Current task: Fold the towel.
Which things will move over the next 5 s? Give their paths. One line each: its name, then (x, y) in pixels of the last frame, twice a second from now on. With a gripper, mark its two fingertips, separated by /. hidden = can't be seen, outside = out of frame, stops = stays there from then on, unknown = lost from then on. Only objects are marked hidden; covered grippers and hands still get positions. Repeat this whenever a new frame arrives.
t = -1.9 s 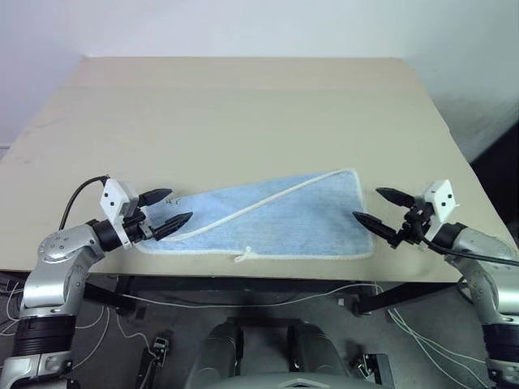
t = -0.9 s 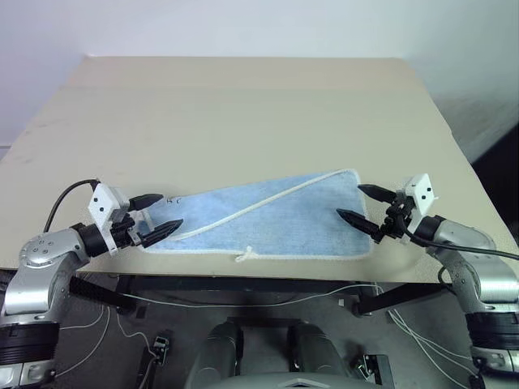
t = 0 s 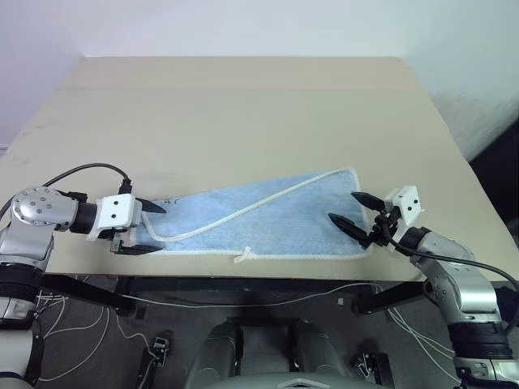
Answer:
light blue towel: (266, 220) (266, 220) (266, 220) (265, 220) (264, 220) (262, 220) (261, 220) (253, 203) (233, 122) (218, 144) (218, 153)
left gripper: (166, 212)/(163, 249) (171, 230)/(170, 239) (170, 230)/(169, 234) (165, 223)/(165, 227) (164, 220)/(165, 224) (166, 220)/(167, 224) (166, 220)/(167, 224) (148, 169)/(150, 173) (101, 94)/(103, 97) (107, 141)/(109, 145) (123, 154)/(125, 158)
right gripper: (350, 193)/(328, 214) (352, 195)/(329, 216) (353, 192)/(328, 213) (355, 165)/(337, 193) (352, 158)/(340, 182) (344, 166)/(339, 176) (341, 168)/(340, 172) (353, 138)/(352, 141) (407, 65)/(406, 69) (383, 136)/(381, 140) (314, 153)/(309, 177)

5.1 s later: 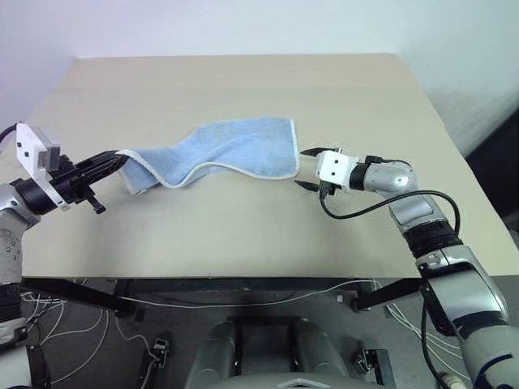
light blue towel: (219, 153) (218, 153) (216, 152) (214, 152) (233, 132) (253, 120) (253, 144) (249, 194) stops
left gripper: (126, 153)/(128, 157) (131, 155)/(133, 159) (131, 153)/(134, 157) (131, 152)/(134, 156) (116, 116)/(119, 119) (115, 91)/(118, 95) (119, 130)/(122, 135) (116, 202)/(118, 206) (121, 203)/(123, 207) (140, 180)/(142, 184) (146, 173)/(154, 183)
right gripper: (299, 152)/(294, 181) (287, 157)/(286, 182) (281, 161)/(287, 178) (292, 160)/(294, 165) (356, 99)/(356, 104) (401, 62)/(400, 67) (398, 131)/(397, 136) (384, 207)/(382, 212) (382, 201)/(379, 207) (360, 177)/(358, 182) (353, 173)/(350, 183)

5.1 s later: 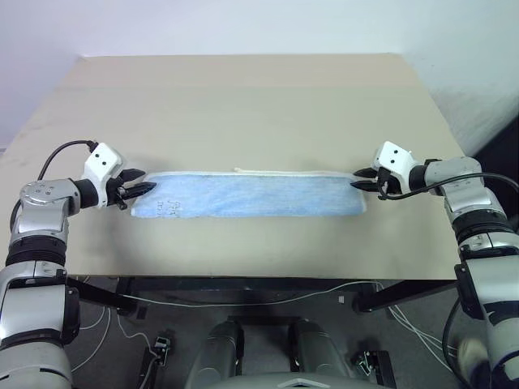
light blue towel: (249, 195) (251, 195) (251, 195) (247, 196) (244, 196) (254, 196) (285, 197) (264, 196) (255, 197) stops
left gripper: (146, 173)/(157, 184) (113, 153)/(142, 171) (144, 177)/(165, 201) (166, 183)/(184, 208) (171, 180)/(189, 206) (172, 179)/(191, 205) (174, 179)/(193, 205) (181, 179)/(199, 206) (184, 185)/(202, 211) (183, 184)/(201, 209) (169, 187)/(191, 204)
right gripper: (353, 173)/(349, 184) (392, 129)/(368, 159) (367, 197)/(365, 193) (348, 213)/(344, 202) (345, 213)/(339, 190) (354, 205)/(353, 198) (385, 199)/(383, 194) (311, 198)/(309, 201) (277, 211)/(275, 213) (274, 202)/(270, 206) (286, 173)/(277, 184)

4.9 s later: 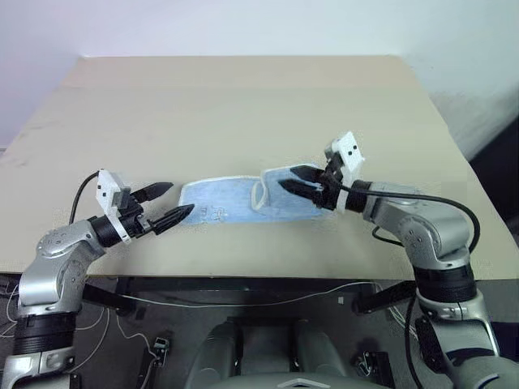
light blue towel: (255, 197) (255, 197) (257, 198) (260, 198) (264, 198) (252, 197) (244, 197) (235, 198) stops
left gripper: (174, 184)/(195, 204) (153, 201)/(176, 201) (172, 228)/(175, 221) (192, 216)/(197, 203) (195, 207)/(197, 201) (179, 204)/(181, 199) (207, 206)/(209, 204) (235, 208)/(238, 209) (250, 206)/(256, 212) (220, 175)/(244, 187) (212, 188)/(215, 190)
right gripper: (289, 169)/(278, 182) (273, 192)/(272, 195) (284, 158)/(282, 161) (287, 155)/(285, 158) (293, 158)/(290, 161) (295, 162)/(293, 165) (299, 164)/(296, 167) (302, 165)/(300, 168) (304, 165)/(302, 168) (297, 166)/(294, 169) (252, 198)/(250, 200)

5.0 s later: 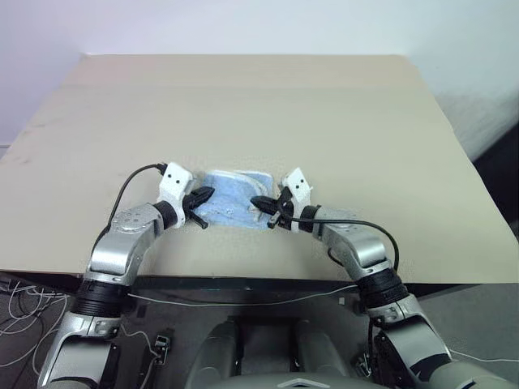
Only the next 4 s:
light blue towel: (234, 199) (232, 198) (224, 199) (216, 200) (222, 195) (276, 166) (331, 137) (387, 171) (390, 176)
left gripper: (212, 188)/(215, 190) (204, 178)/(206, 181) (191, 187)/(193, 190) (179, 196)/(180, 199) (174, 203)/(176, 206) (180, 203)/(181, 205) (186, 202)/(187, 204) (212, 201)/(214, 203) (217, 203)/(218, 205)
right gripper: (252, 198)/(250, 200) (264, 195)/(263, 199) (252, 196)/(250, 197) (239, 197)/(237, 195) (236, 194)/(232, 191) (290, 165)/(288, 161) (345, 136)/(343, 131) (399, 187)/(399, 182) (411, 192)/(411, 174)

